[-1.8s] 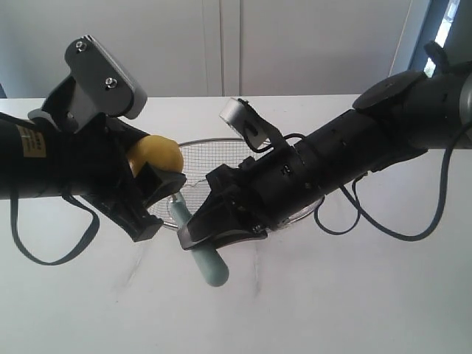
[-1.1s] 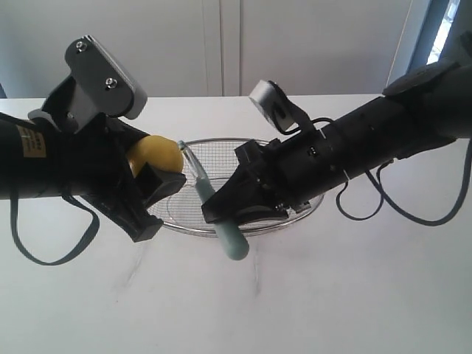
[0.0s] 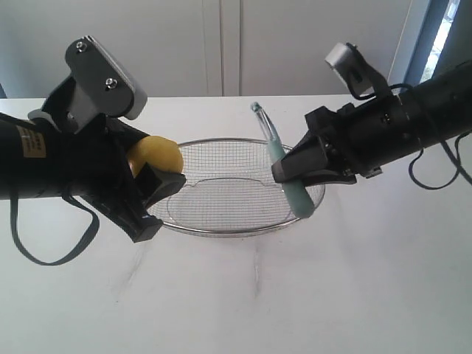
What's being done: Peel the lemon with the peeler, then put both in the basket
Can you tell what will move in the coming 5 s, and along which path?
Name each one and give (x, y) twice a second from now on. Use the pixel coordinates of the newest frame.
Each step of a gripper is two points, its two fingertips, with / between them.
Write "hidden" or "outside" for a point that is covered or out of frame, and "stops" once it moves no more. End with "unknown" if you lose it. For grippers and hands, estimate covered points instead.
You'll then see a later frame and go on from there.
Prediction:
yellow lemon: (155, 161) (155, 161) (155, 161) (155, 161) (155, 161) (155, 161) (151, 162) (132, 170) (124, 170) stops
teal peeler: (282, 161) (231, 199) (200, 221) (200, 217) (209, 201) (255, 140) (294, 101) (308, 151) (267, 126) (259, 157) (259, 182)
robot's left gripper: (147, 145)/(185, 182) (147, 145)/(185, 182) (147, 145)/(185, 182) (147, 145)/(185, 182) (147, 145)/(185, 182) (147, 145)/(185, 182) (147, 146)/(184, 183) (122, 156)/(159, 196) (110, 160)/(148, 197) stops
robot's right gripper: (272, 175)/(283, 181) (214, 234)/(226, 239) (186, 228)/(198, 235) (185, 226)/(196, 233) (198, 213)/(208, 221) (229, 156)/(238, 165) (285, 118)/(295, 123) (308, 178)/(323, 168) (261, 139)/(275, 131) (256, 180)/(268, 172) (259, 202)/(271, 194)

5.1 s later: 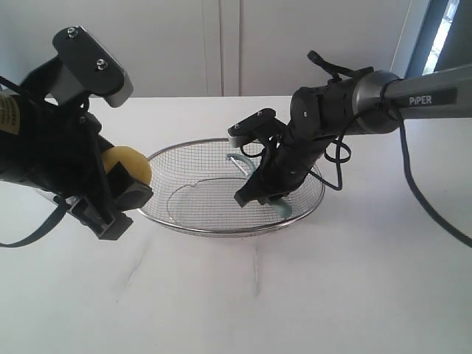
yellow lemon: (125, 170) (125, 170) (125, 170) (126, 168) (137, 164) hidden hidden hidden (184, 187) stops
teal peeler: (260, 186) (257, 190) (255, 193) stops
robot's left gripper: (110, 159)/(149, 196) (110, 159)/(149, 196) (110, 159)/(149, 195) (111, 157)/(150, 194) (116, 153)/(155, 190) (157, 129)/(195, 153) (169, 165)/(202, 183) (174, 183)/(205, 201) (170, 182)/(206, 203) (152, 158)/(185, 176) (118, 165)/(120, 166)
robot's right gripper: (259, 202)/(271, 194) (252, 200)/(275, 186) (270, 143)/(288, 134) (311, 133)/(311, 133) stops

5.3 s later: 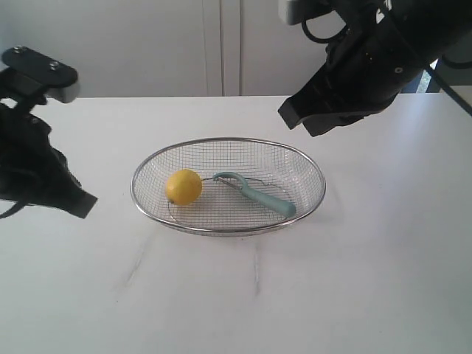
robot's left gripper: (70, 189)/(73, 190) (22, 154)/(26, 155) (5, 146)/(8, 146) outside outside outside outside outside stops
robot's right gripper: (310, 129)/(310, 129) (310, 129)/(310, 129) (310, 129)/(310, 129) (310, 129)/(310, 129) (310, 129)/(310, 129) (310, 129)/(310, 129) (309, 129)/(309, 129) (309, 129)/(309, 129) (309, 129)/(309, 129) (313, 120)/(313, 120) outside

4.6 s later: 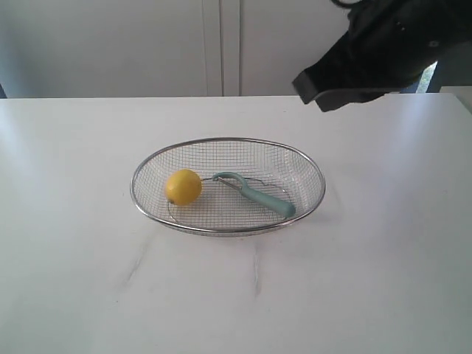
robot's right gripper: (319, 106)/(319, 106) outside outside outside outside outside outside outside stops

